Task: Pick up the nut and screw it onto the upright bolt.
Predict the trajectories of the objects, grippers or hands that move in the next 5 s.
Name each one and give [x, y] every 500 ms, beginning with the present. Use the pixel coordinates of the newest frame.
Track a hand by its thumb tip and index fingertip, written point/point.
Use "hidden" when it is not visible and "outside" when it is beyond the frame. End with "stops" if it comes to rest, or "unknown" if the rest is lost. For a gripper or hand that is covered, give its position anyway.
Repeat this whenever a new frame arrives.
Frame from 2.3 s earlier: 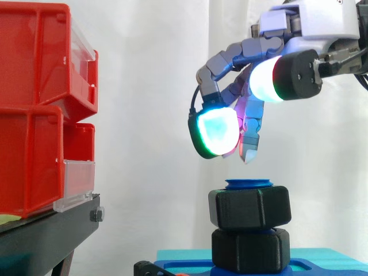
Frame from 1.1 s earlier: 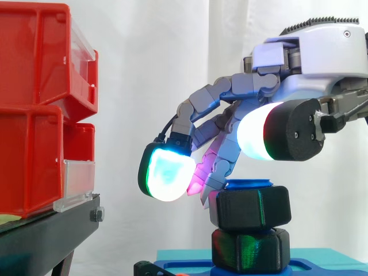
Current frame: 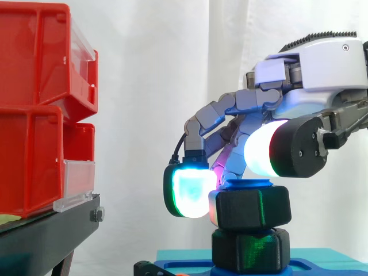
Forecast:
robot hand with glowing fingertips: [247, 152]/[195, 213] [248, 157]/[209, 211] [253, 158]/[233, 203] [254, 132]/[247, 178] [251, 108]/[201, 165] [255, 107]/[174, 168] [264, 113]/[169, 179] [272, 119]/[170, 188] [272, 119]/[184, 192] [272, 133]/[194, 200] [268, 144]/[202, 203]

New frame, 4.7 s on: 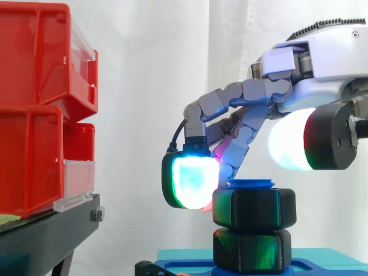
robot hand with glowing fingertips: [271, 142]/[195, 204] [265, 145]/[206, 203] [258, 133]/[199, 191] [251, 120]/[192, 180] [244, 108]/[185, 168] [248, 117]/[185, 179] [253, 125]/[184, 190] [255, 131]/[189, 198] [261, 141]/[199, 206] [264, 151]/[211, 208] [262, 147]/[223, 201]

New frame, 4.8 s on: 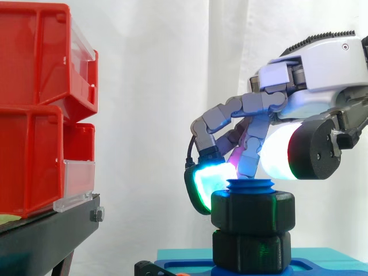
robot hand with glowing fingertips: [263, 155]/[223, 207] [261, 135]/[223, 192] [259, 116]/[223, 177] [256, 105]/[176, 169] [267, 121]/[177, 193] [270, 132]/[187, 200] [273, 143]/[197, 208] [274, 151]/[212, 212] [273, 156]/[226, 212] [270, 153]/[229, 208] [262, 124]/[189, 187]

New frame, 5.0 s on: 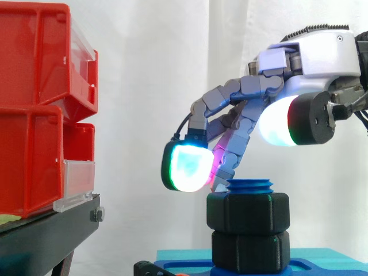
robot hand with glowing fingertips: [262, 124]/[189, 187] [251, 109]/[155, 173] [258, 122]/[166, 187] [265, 135]/[177, 201] [273, 147]/[187, 216] [272, 153]/[196, 219] [271, 158]/[205, 222] [269, 160]/[217, 225] [268, 155]/[225, 221] [265, 144]/[222, 214] [260, 126]/[194, 202]

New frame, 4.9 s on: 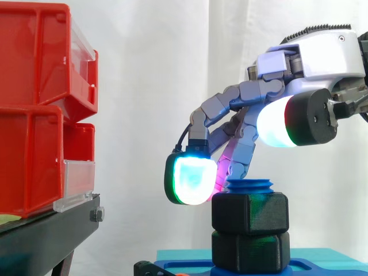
robot hand with glowing fingertips: [260, 124]/[194, 201] [262, 134]/[193, 208] [264, 145]/[191, 215] [266, 155]/[193, 222] [264, 160]/[205, 222] [263, 161]/[212, 221] [264, 161]/[210, 222] [264, 159]/[202, 222] [263, 154]/[193, 217] [277, 123]/[200, 187] [308, 78]/[234, 140]

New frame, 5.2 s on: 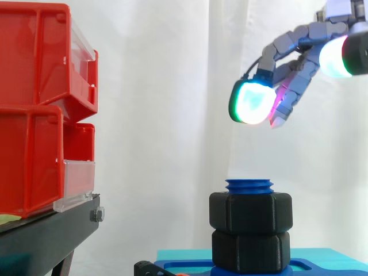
robot hand with glowing fingertips: [322, 60]/[252, 120] [332, 51]/[266, 114] [342, 43]/[281, 109] [365, 25]/[298, 94] [367, 9]/[290, 79] [367, 12]/[294, 86] stops

